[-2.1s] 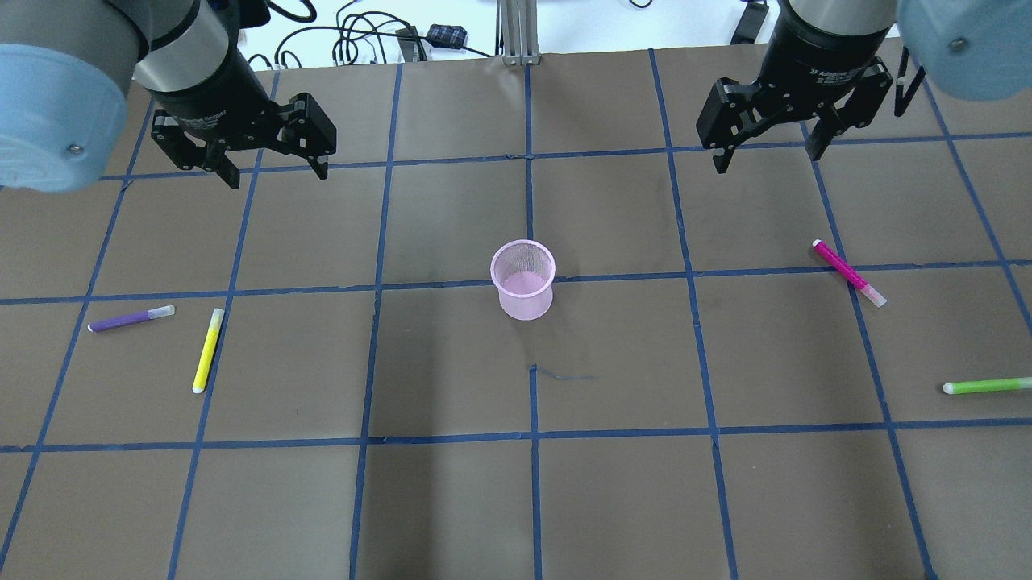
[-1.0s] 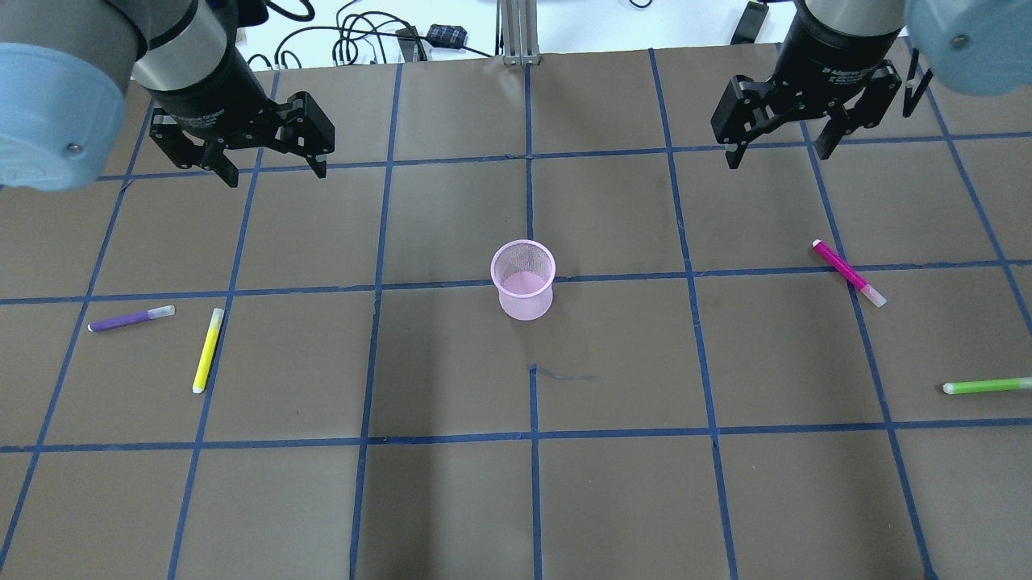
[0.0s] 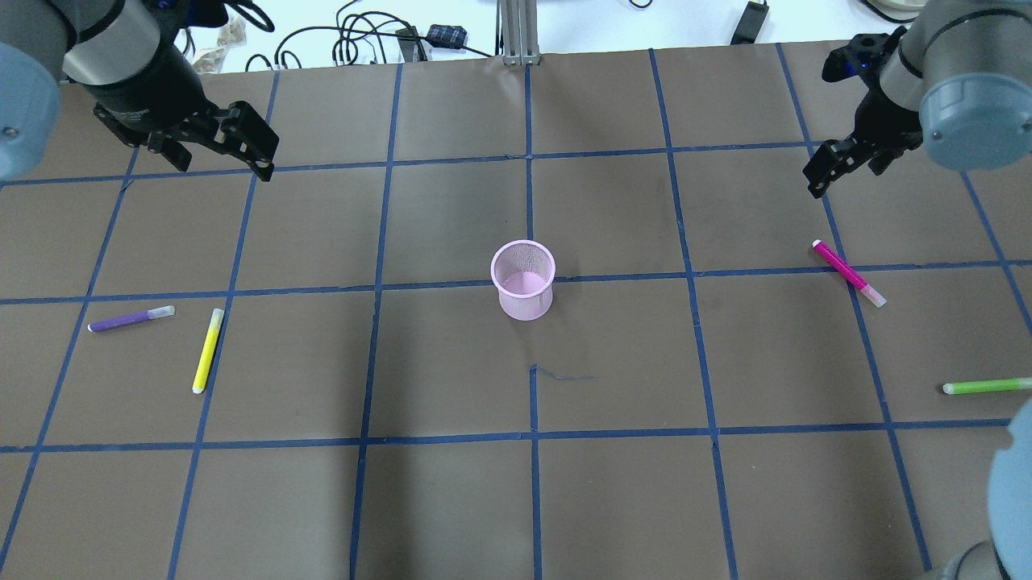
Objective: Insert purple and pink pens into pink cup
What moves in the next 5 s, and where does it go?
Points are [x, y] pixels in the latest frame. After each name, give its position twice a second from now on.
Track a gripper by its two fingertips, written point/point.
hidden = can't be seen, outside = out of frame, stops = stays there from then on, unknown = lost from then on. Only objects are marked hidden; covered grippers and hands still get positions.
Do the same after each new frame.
pink pen: [848, 274] [848, 274] [849, 274] [851, 273] [849, 266] [825, 231] [698, 200] [533, 220] [501, 248] hidden hidden
purple pen: [131, 319] [131, 319] [131, 319] [131, 319] [131, 319] [131, 319] [131, 319] [131, 319] [130, 314] [121, 302] [103, 284]
robot's left gripper: [194, 166]/[269, 174] [97, 180]/[156, 211] outside/[13, 270] outside [16, 273]/[26, 326] [57, 275]/[62, 326] [93, 287]/[90, 336] [105, 294]/[100, 341] [107, 312]/[106, 325] [95, 310]/[94, 318] [62, 289]/[60, 298]
robot's right gripper: [816, 190]/[874, 170] [814, 240]/[860, 211] [809, 255]/[847, 224] [815, 252]/[834, 238] [824, 245]/[832, 239] [810, 201]/[819, 197] [677, 165]/[687, 161] [504, 171]/[516, 166] [474, 198]/[486, 193] [486, 195]/[497, 189] [497, 212]/[508, 207]

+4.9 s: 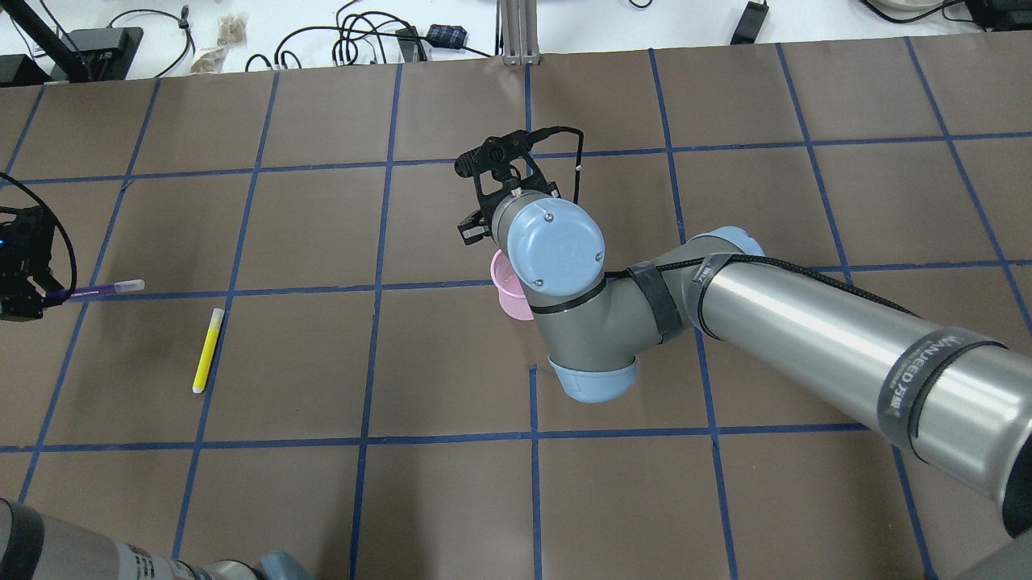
purple pen: [98, 290] [134, 258] [196, 259] [304, 259] [407, 264] [457, 277] [478, 274] [488, 276] [497, 278] [505, 281] [512, 283]
robot's left gripper: [63, 295]/[62, 304] [75, 258]/[74, 268] [134, 267]/[134, 278] [251, 274]/[255, 284] [361, 273]/[366, 282] [415, 288]/[421, 297] [440, 284]/[446, 293] [451, 285]/[456, 294] [459, 285]/[464, 294] [462, 285]/[469, 296] [457, 264]/[479, 302]
robot's right gripper: [495, 206]/[506, 201] [505, 212]/[542, 202] [614, 135]/[678, 132] [712, 150]/[791, 147] [726, 189]/[811, 183] [718, 184]/[800, 177] stops

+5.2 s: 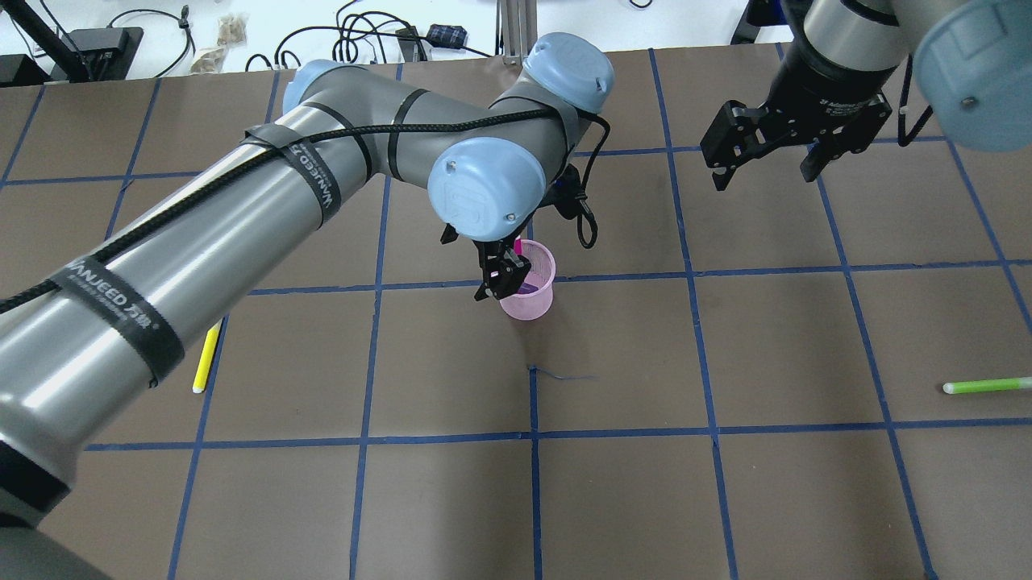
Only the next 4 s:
robot's left gripper: [448, 247]/[478, 295] [379, 199]/[421, 244] [275, 171]/[342, 196] [211, 189]/[287, 189] [206, 190]/[290, 184] [202, 194]/[287, 184] stops
robot's right gripper: [720, 183]/[802, 176] [722, 182]/[803, 174] [731, 180]/[814, 171] [742, 176]/[827, 167] stops

